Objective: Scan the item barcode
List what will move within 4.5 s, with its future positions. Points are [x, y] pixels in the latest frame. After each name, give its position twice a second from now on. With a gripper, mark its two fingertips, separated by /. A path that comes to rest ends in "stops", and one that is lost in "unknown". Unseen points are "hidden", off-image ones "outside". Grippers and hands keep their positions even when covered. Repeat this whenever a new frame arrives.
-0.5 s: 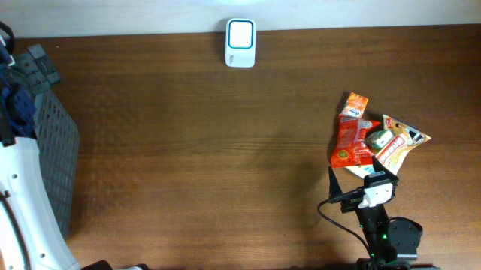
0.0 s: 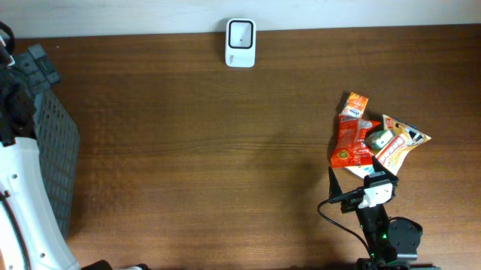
robot's left gripper: outside/[36, 62] [17, 111]/[65, 92] [74, 123]/[116, 113] [109, 158]/[147, 154] [128, 167]/[165, 167] [129, 178]/[167, 179] [124, 168]/[165, 171] stops

